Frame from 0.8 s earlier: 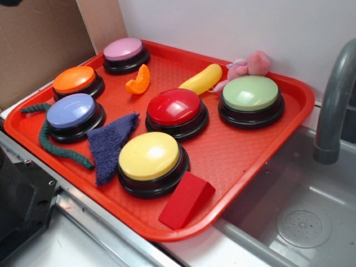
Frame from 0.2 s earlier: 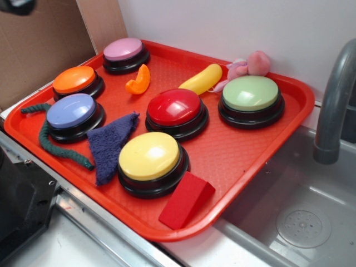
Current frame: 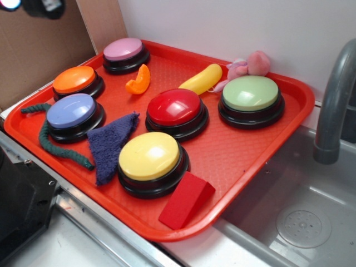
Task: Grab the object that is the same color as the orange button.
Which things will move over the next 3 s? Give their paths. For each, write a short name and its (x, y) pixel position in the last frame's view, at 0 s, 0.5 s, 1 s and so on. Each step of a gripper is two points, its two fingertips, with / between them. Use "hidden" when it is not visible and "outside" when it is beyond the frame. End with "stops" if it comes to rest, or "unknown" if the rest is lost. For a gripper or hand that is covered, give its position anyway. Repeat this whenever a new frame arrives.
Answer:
orange toy fruit slice: (139, 81) (139, 81) (139, 81) (136, 78) (122, 62) (108, 46) (99, 37)
robot's right gripper: (20, 10)/(55, 15) (80, 38)/(121, 37) (115, 62)/(151, 56) (121, 88)/(155, 85) (130, 89)/(149, 87) (118, 63)/(137, 62) (93, 45)/(109, 48)

